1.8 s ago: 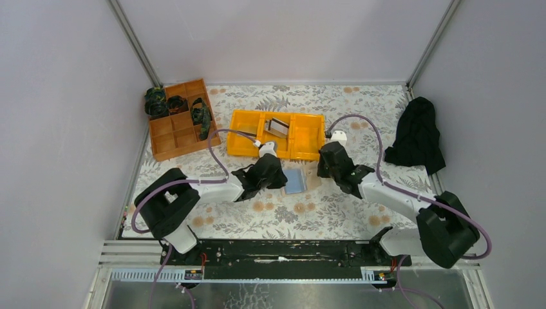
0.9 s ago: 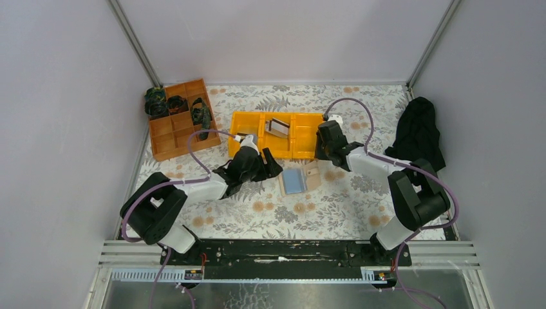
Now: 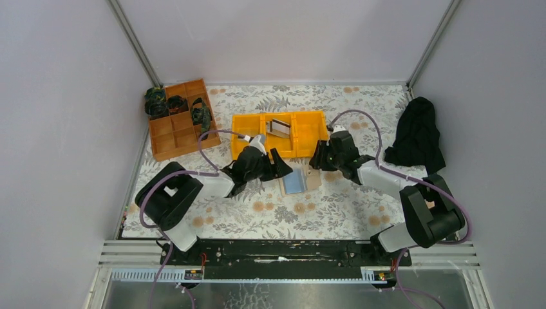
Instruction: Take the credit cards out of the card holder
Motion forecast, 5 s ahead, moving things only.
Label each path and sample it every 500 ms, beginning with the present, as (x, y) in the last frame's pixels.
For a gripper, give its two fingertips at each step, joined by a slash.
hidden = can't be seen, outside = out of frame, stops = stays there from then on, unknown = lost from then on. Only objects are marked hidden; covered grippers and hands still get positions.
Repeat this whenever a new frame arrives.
robot's left gripper: (280, 173)/(293, 170) (286, 178)/(299, 175) (289, 178)/(302, 175) (301, 178)/(313, 175) (303, 180)/(314, 178) (301, 181)/(312, 179) (291, 170)/(304, 170) (291, 172)/(304, 172) (310, 177)/(319, 176) (307, 184)/(316, 182) (308, 183)/(318, 181)
robot's right gripper: (310, 162)/(319, 162) (316, 175)/(318, 175) (317, 177)/(319, 177) (315, 177)/(317, 177) (320, 172)/(324, 172) (323, 173)/(328, 172) (318, 175)/(323, 174) (303, 188)/(307, 187) (315, 178)/(319, 178) (327, 177)/(332, 177) (323, 180)/(328, 180)

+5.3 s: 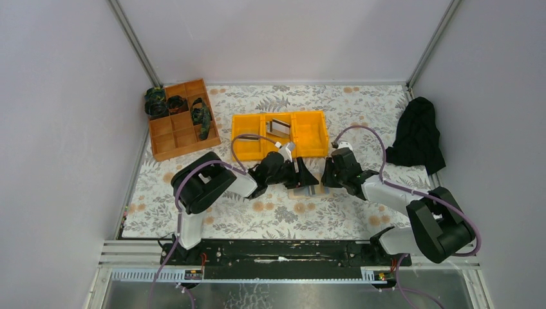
robot's left gripper: (308, 184)/(319, 182) (310, 186)/(320, 183) (305, 182)/(314, 178) (303, 178)/(312, 174) (305, 177)/(311, 172) (312, 174)/(315, 169) (310, 175)/(315, 171) (306, 176)/(313, 174) (308, 178)/(314, 175) (314, 194)/(319, 192) (307, 190)/(312, 188)

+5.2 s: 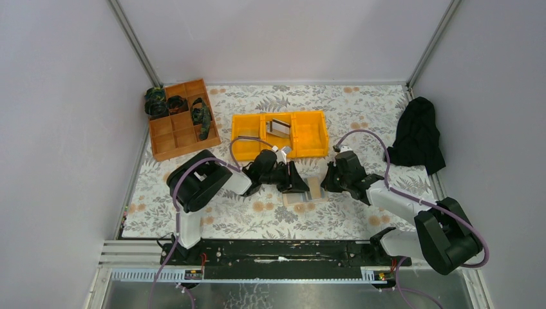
gold credit card with black stripe: (313, 189) (312, 189) (311, 189) (311, 189) (311, 188) (312, 189) (311, 189) (311, 189) (309, 188) (305, 189) (300, 189)
robot's left gripper: (304, 191)/(310, 189) (303, 184)/(308, 183) (292, 196)/(297, 194) (294, 194)/(299, 193) (294, 194)/(299, 193) (292, 195)/(297, 193) (290, 195)/(296, 194) (290, 195)/(296, 194) (292, 195)/(297, 194) (289, 194)/(295, 193) (279, 186)/(286, 186)
robot's right gripper: (322, 184)/(322, 184) (318, 185)/(325, 185) (317, 185)/(322, 186) (320, 186)/(320, 186) (319, 184)/(319, 184) (317, 181)/(318, 181) (316, 185)/(322, 185) (313, 185)/(320, 184) (311, 183)/(316, 182) (306, 185)/(309, 184) (297, 185)/(302, 184)

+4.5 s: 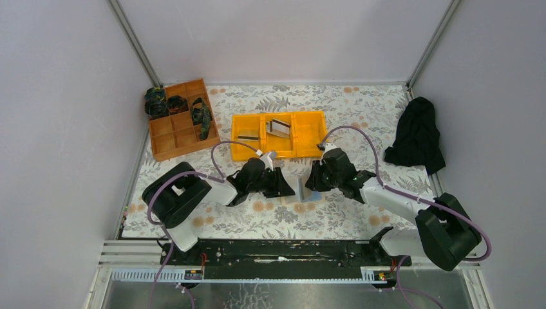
gold credit card with black stripe: (305, 189) (300, 189) (295, 190) stops
robot's left gripper: (289, 194)/(295, 193) (279, 186)/(285, 186) (276, 187)/(284, 186) (276, 189)/(283, 188) (279, 190)/(285, 189) (284, 188)/(291, 188) stops
robot's right gripper: (306, 185)/(309, 185) (297, 185)/(302, 184) (294, 187)/(299, 186) (288, 186)/(297, 183) (297, 184)/(302, 183) (295, 177)/(302, 175) (294, 189)/(303, 186) (298, 188)/(308, 186) (295, 187)/(301, 187) (297, 191)/(299, 191) (296, 187)/(298, 187)

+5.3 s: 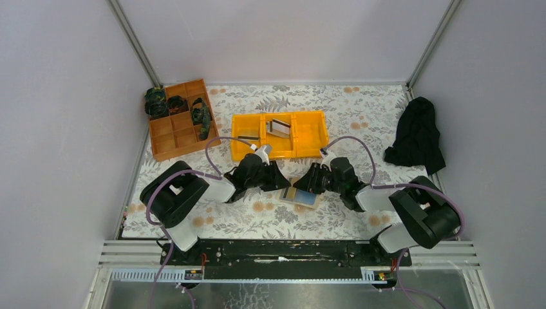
gold credit card with black stripe: (293, 190) (294, 189) (297, 187) (306, 184) (308, 182) (304, 182) (300, 182) (300, 183) (299, 183) (277, 159) (261, 139)
robot's left gripper: (286, 186)/(292, 185) (286, 186)/(291, 185) (286, 186)/(291, 185) (286, 187)/(291, 186) (283, 185)/(294, 183) (291, 180)/(296, 181) (298, 182)/(299, 182) (298, 182)/(298, 182) (296, 181)/(296, 181) (280, 162)/(280, 162) (262, 137)/(262, 137)
robot's right gripper: (293, 185)/(296, 185) (290, 186)/(293, 186) (297, 181)/(300, 182) (306, 183)/(306, 183) (313, 180)/(313, 180) (305, 182)/(305, 182) (303, 181)/(303, 181) (302, 182)/(303, 181) (302, 182)/(303, 181) (306, 178)/(311, 177) (307, 182)/(312, 181)

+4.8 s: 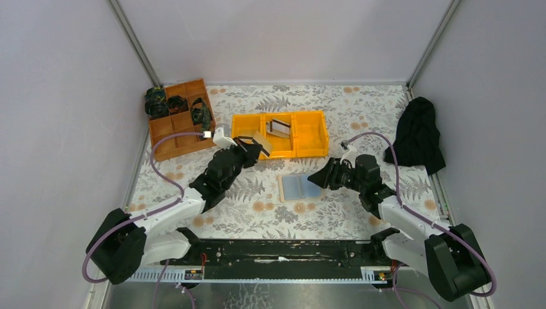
gold credit card with black stripe: (263, 143) (264, 134) (270, 126) (275, 118) (277, 123) stops
robot's left gripper: (262, 146)/(262, 146) (272, 124)/(272, 124) (272, 117)/(272, 117) (272, 117)/(272, 117) (275, 122)/(275, 122) (272, 124)/(278, 120) (266, 121)/(273, 116) (269, 123)/(278, 119) (261, 152)/(269, 151) (247, 158)/(255, 156) (245, 160)/(254, 157)
robot's right gripper: (308, 178)/(313, 177) (306, 183)/(311, 182) (306, 183)/(311, 182) (306, 185)/(311, 184) (306, 185)/(311, 184) (306, 185)/(311, 184) (306, 185)/(311, 184) (306, 185)/(312, 184) (300, 183)/(309, 181) (282, 180)/(298, 173) (284, 184)/(299, 177)

